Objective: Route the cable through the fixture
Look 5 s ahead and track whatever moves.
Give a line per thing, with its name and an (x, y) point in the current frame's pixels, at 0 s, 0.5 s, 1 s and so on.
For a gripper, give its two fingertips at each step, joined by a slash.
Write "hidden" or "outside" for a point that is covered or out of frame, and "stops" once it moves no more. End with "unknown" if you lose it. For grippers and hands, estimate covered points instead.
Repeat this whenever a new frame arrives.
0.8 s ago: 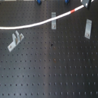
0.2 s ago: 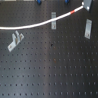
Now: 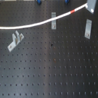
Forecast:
white cable with red band: (50, 20) (51, 24) (53, 28) (54, 29) (55, 26) (56, 22) (57, 20) (58, 21) (59, 22) (59, 21) (58, 21)
robot gripper: (93, 2)/(91, 0) (93, 3)/(92, 1) (93, 3)/(92, 1) outside outside outside (82, 11)/(81, 7) (85, 11)/(84, 7) (88, 10)/(88, 6) (90, 12)/(89, 8) (83, 10)/(82, 6)

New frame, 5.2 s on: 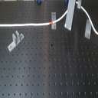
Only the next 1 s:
white cable with red band: (58, 21) (56, 21) (55, 19)
robot gripper: (79, 8)/(79, 4) (75, 8)/(75, 4) (73, 9)/(73, 5)

